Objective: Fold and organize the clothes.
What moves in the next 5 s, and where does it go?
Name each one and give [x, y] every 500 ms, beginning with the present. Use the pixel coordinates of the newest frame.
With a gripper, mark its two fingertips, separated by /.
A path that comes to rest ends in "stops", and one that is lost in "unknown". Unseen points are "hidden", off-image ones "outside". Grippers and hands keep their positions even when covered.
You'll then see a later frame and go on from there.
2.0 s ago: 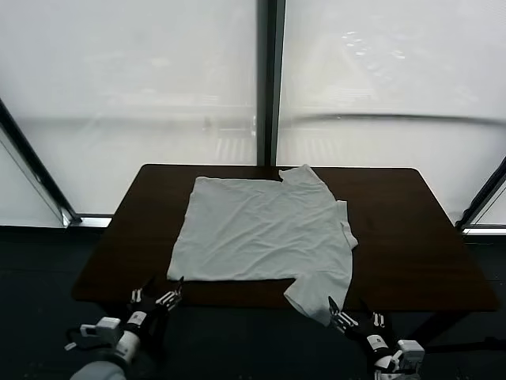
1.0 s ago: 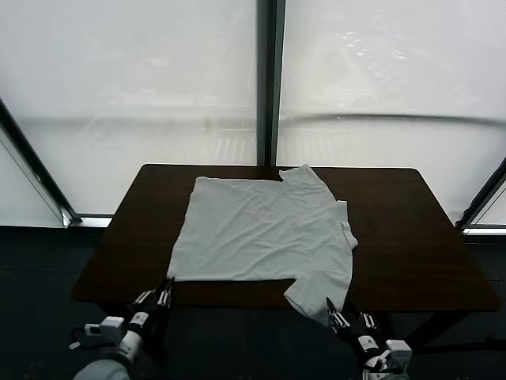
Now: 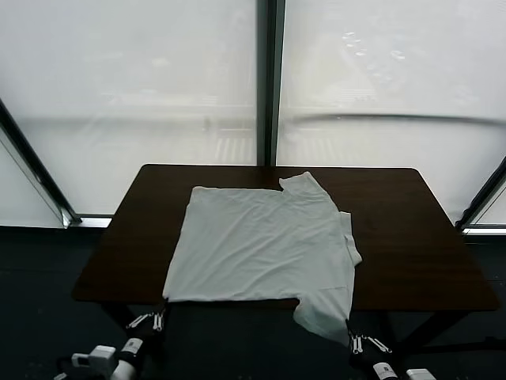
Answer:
white t-shirt: [270, 249] [268, 240] [267, 230] [267, 226] [267, 225] [267, 225] [267, 225] [267, 225] [267, 225] [267, 226] [265, 233]
robot's left gripper: [168, 295]/[171, 296] [163, 280]/[166, 280] [173, 251]/[176, 251] [179, 234]/[182, 234] [181, 223]/[183, 223] [173, 220]/[187, 222] [166, 241]/[194, 242] [169, 251]/[197, 252] [167, 252]/[193, 252] [180, 252]/[185, 252] [178, 263]/[181, 264]
robot's right gripper: [349, 314]/[346, 314] [352, 272]/[349, 272] [352, 226]/[349, 226] [348, 222]/[346, 222] [346, 225]/[344, 224] [362, 222]/[334, 220] [369, 247]/[339, 250] [362, 260]/[333, 264] [353, 260]/[334, 262] [346, 262]/[344, 262] [355, 272]/[352, 272]

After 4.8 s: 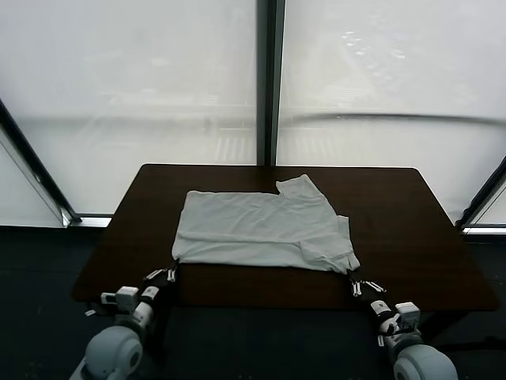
white t-shirt: [266, 228] [264, 241] [262, 251] stops
robot's left gripper: [179, 257]/[182, 257] [174, 273]/[177, 273] [168, 285]/[171, 285] [150, 295]/[180, 298] [142, 250]/[173, 249] [158, 209]/[183, 204] [164, 210]/[187, 205] [163, 215]/[186, 209] [167, 215]/[188, 212] [174, 215]/[181, 214] [175, 210]/[178, 209]
robot's right gripper: [350, 266]/[348, 267] [360, 275]/[357, 276] [360, 284]/[358, 284] [379, 272]/[348, 277] [377, 216]/[349, 218] [342, 188]/[318, 189] [326, 189]/[303, 189] [326, 192]/[306, 193] [321, 193]/[306, 193] [316, 192]/[309, 192] [313, 190]/[311, 190]

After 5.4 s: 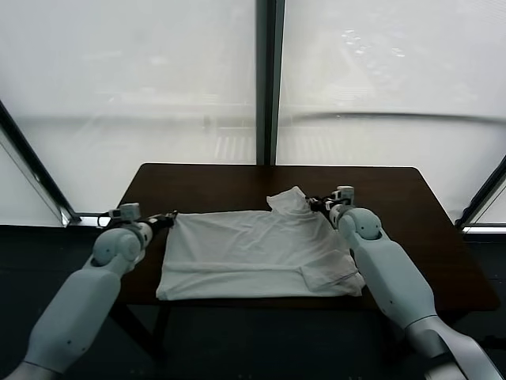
white t-shirt: [261, 254] [261, 254] [261, 254] [261, 251] [260, 250] [260, 253] [261, 258] [262, 263] [263, 267] stops
robot's left gripper: [176, 210]/[179, 210] [176, 212]/[179, 212] [175, 212]/[178, 212] [174, 205]/[177, 205] [172, 205]/[175, 204] [168, 211]/[171, 210] [169, 223]/[173, 223] [171, 240]/[175, 240] [166, 256]/[169, 256] [164, 270]/[168, 270] [138, 267]/[167, 263]
robot's right gripper: [318, 191]/[303, 192] [315, 194]/[301, 195] [310, 192]/[308, 192] [316, 180]/[314, 180] [324, 188]/[322, 188] [333, 196]/[331, 196] [344, 215]/[342, 216] [341, 232]/[338, 233] [341, 240]/[338, 241] [343, 245]/[338, 246] [358, 226]/[330, 234]

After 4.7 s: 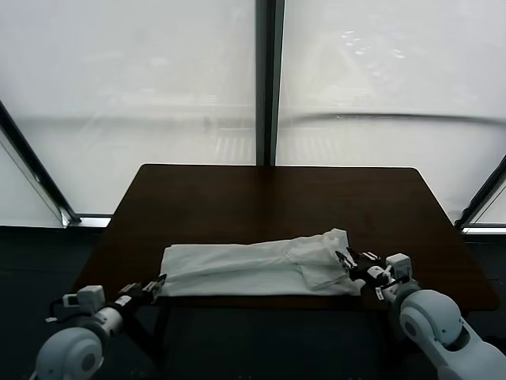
white t-shirt: [263, 268] [263, 268] [263, 268] [263, 268] [263, 268] [263, 267] [259, 261] [257, 259] stops
robot's left gripper: [156, 274]/[169, 272] [138, 253]/[167, 249] [151, 241]/[177, 238] [158, 244]/[184, 241] [162, 246]/[183, 244] [171, 245]/[177, 244] [167, 237]/[171, 237] [165, 229]/[170, 228] [146, 224]/[171, 219] [136, 235]/[155, 232] [144, 250]/[162, 247]
robot's right gripper: [351, 242]/[333, 247] [355, 219]/[328, 225] [352, 221]/[326, 225] [344, 220]/[322, 224] [344, 223]/[327, 227] [335, 225]/[333, 226] [336, 224]/[333, 224] [335, 218]/[325, 219] [356, 196]/[328, 202] [396, 212]/[361, 228] [425, 231]/[385, 248]

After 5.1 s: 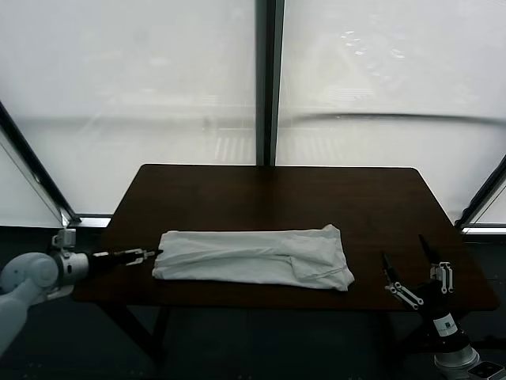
white t-shirt: [255, 257] [255, 257] [255, 257] [256, 257] [255, 258] [237, 257] [202, 255] [193, 253] [208, 254] [220, 256] [226, 256]
robot's left gripper: [146, 252]/[163, 249] [159, 257]/[176, 255] [168, 254]/[185, 252] [178, 254]/[185, 254] [176, 250]/[177, 250] [162, 250]/[164, 250] [127, 239]/[129, 239] [113, 224]/[116, 224] [170, 229]/[172, 230] [210, 235]/[212, 235] [233, 236]/[235, 236]
robot's right gripper: [424, 232]/[384, 248] [424, 232]/[384, 248] [419, 237]/[379, 254] [417, 237]/[377, 254] [417, 237]/[377, 253] [412, 235]/[372, 251] [405, 228]/[367, 243] [405, 224]/[367, 240] [409, 234]/[369, 248] [418, 243]/[376, 255] [416, 248]/[374, 259]

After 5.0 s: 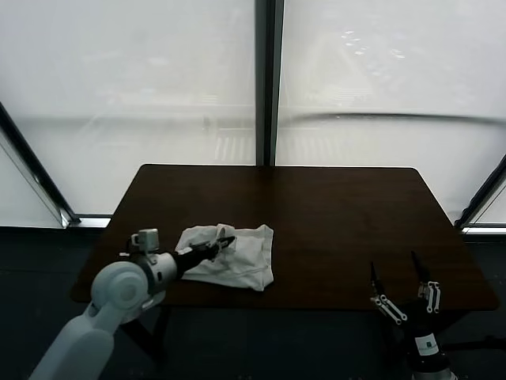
robot's left gripper: [234, 236]/[236, 236] [248, 246]/[250, 245] [258, 249]/[262, 249] [271, 256]/[296, 258] [251, 231]/[277, 242] [189, 204]/[216, 212] [175, 204]/[203, 211] [176, 207]/[203, 214] [173, 208]/[201, 214] [170, 212]/[198, 218] [170, 215]/[198, 221]
robot's right gripper: [416, 248]/[374, 259] [414, 252]/[372, 262] [410, 253]/[368, 263] [398, 249]/[358, 260] [357, 238]/[323, 251] [287, 224]/[260, 244] [255, 223]/[234, 247] [275, 219]/[252, 240] [320, 219]/[292, 230] [290, 225]/[263, 234] [274, 228]/[257, 234]

